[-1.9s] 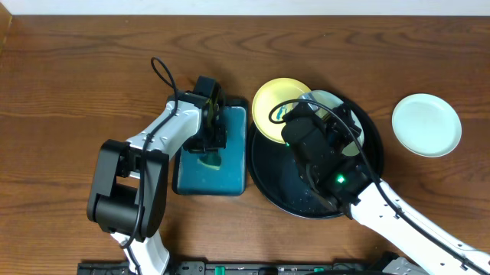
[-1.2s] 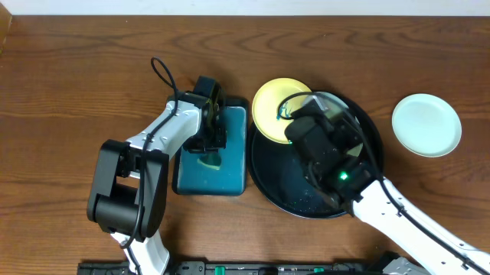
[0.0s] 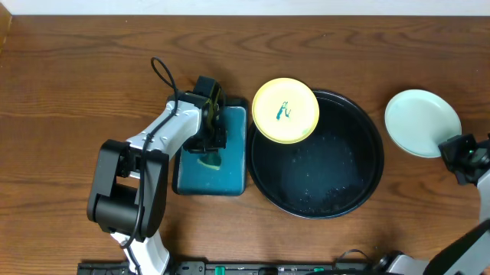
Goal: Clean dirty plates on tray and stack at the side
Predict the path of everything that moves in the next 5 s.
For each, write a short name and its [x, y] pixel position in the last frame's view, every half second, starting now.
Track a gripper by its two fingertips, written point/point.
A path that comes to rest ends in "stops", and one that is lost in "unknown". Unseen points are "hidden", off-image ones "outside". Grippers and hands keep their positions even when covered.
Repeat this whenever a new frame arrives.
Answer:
yellow plate: [286, 110] [286, 110] [286, 110] [286, 110] [286, 110] [286, 110] [286, 110] [286, 110] [286, 110] [287, 131] [289, 146]
robot's right gripper: [446, 151]/[446, 151] [456, 151]/[456, 151] [450, 144]/[455, 154] [431, 137]/[439, 151] [403, 117]/[415, 126] [371, 98]/[383, 99] [334, 100]/[348, 99] [318, 113]/[328, 112] [314, 117]/[320, 116] [314, 125]/[314, 125] [322, 150]/[322, 150]

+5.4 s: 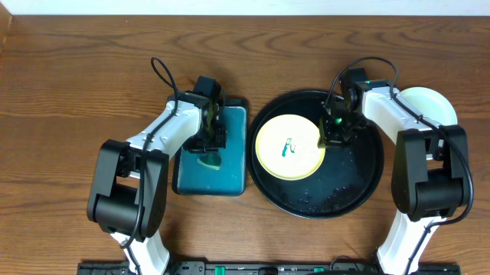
green and yellow sponge: [210, 153] [210, 150] [210, 148] [211, 143] [210, 145] [210, 153] [210, 152] [211, 150] [211, 151] [210, 142] [209, 128]
robot's left gripper: [211, 150]/[213, 150] [211, 150]/[213, 150] [211, 150]/[213, 150] [210, 133]/[212, 133] [210, 144]/[212, 144] [210, 151]/[213, 151] [204, 148]/[217, 147] [204, 143]/[217, 142] [210, 150]/[212, 150] [209, 144]/[211, 144] [206, 133]/[208, 133]

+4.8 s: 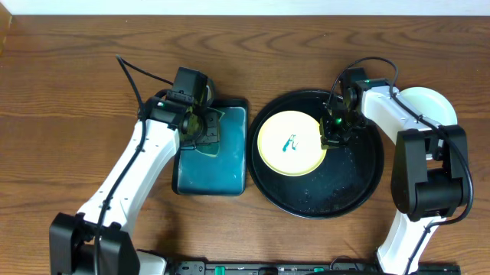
green and yellow sponge: [209, 133] [209, 121] [211, 112] [211, 113] [211, 114] [212, 116] [212, 117] [212, 118] [211, 120] [208, 131] [217, 134]
robot's left gripper: [206, 134]/[208, 134] [205, 123]/[207, 123] [208, 114]/[209, 114] [198, 110]/[200, 109] [207, 116]/[208, 116] [208, 119]/[209, 118] [208, 120]/[209, 119] [208, 121]/[209, 120] [207, 123]/[209, 122] [202, 132]/[204, 132] [207, 138]/[209, 138]

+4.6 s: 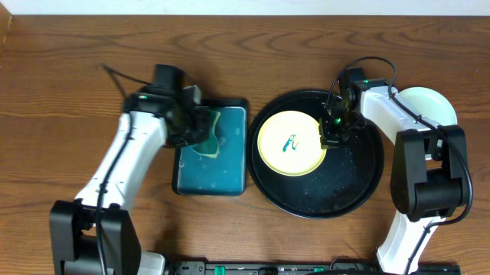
yellow plate: [292, 143] [291, 144] [291, 144] [286, 149] [285, 150] [283, 152] [283, 152] [283, 152] stops
green and yellow sponge: [207, 134] [219, 134] [232, 134] [265, 137] [286, 147] [272, 153] [279, 149] [281, 147] [279, 142] [287, 130] [280, 143]
robot's left gripper: [205, 135]/[207, 135] [207, 137]/[209, 138] [226, 133]/[228, 133] [265, 130]/[266, 131] [284, 147]/[286, 147] [270, 153]/[271, 153] [279, 142]/[281, 142] [281, 147]/[282, 147] [271, 151]/[272, 151] [288, 125]/[289, 125] [275, 148]/[277, 148]
robot's right gripper: [324, 147]/[324, 147] [324, 147]/[324, 147] [323, 148]/[323, 148] [316, 152]/[316, 152] [316, 153]/[316, 153] stops

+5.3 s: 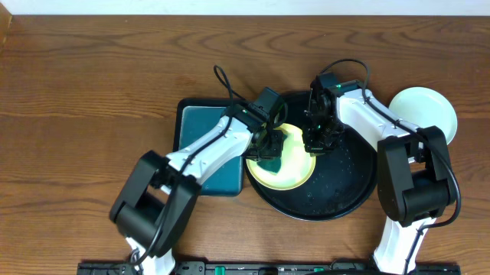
yellow plate: [281, 157] [281, 157] [281, 157] [280, 155] [279, 154] [281, 151] [295, 137] [312, 132] [324, 132] [325, 124] [325, 114]
green and yellow sponge: [271, 154] [277, 154] [272, 154] [249, 142] [227, 133] [214, 143] [212, 147] [211, 149] [211, 149] [210, 150] [209, 155]
robot's left gripper: [271, 153]/[273, 153] [278, 143]/[279, 143] [270, 154]/[272, 155] [264, 143]/[266, 143] [218, 131]/[220, 131] [211, 146]/[213, 146] [209, 148]/[210, 148] [208, 148]/[210, 148] [208, 148]/[210, 148] [208, 148]/[209, 148] [207, 154]/[209, 154]
robot's right gripper: [312, 154]/[312, 154] [312, 154]/[312, 154] [312, 154]/[312, 154] [310, 153]/[313, 153] [310, 150]/[310, 150] [310, 151]/[310, 151] [330, 139]/[330, 139] [349, 135]/[349, 135] [359, 134]/[359, 134] [362, 122]/[362, 122] [359, 107]/[359, 107]

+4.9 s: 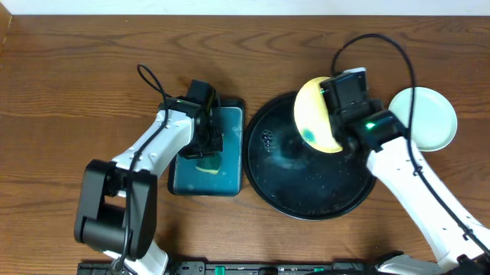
yellow plate: [325, 115] [325, 109] [332, 105] [336, 103] [339, 100] [340, 99] [344, 95] [349, 91] [353, 103] [373, 116] [401, 121]
robot's right gripper: [360, 109]/[360, 109] [356, 103]/[356, 103] [361, 100]/[361, 100] [359, 98]/[359, 98] [363, 95]/[363, 95] [363, 95]/[363, 95] [371, 88]/[371, 88] [372, 86]/[372, 86] [370, 97]/[370, 97] [406, 134]/[406, 134] [443, 152]/[443, 152]

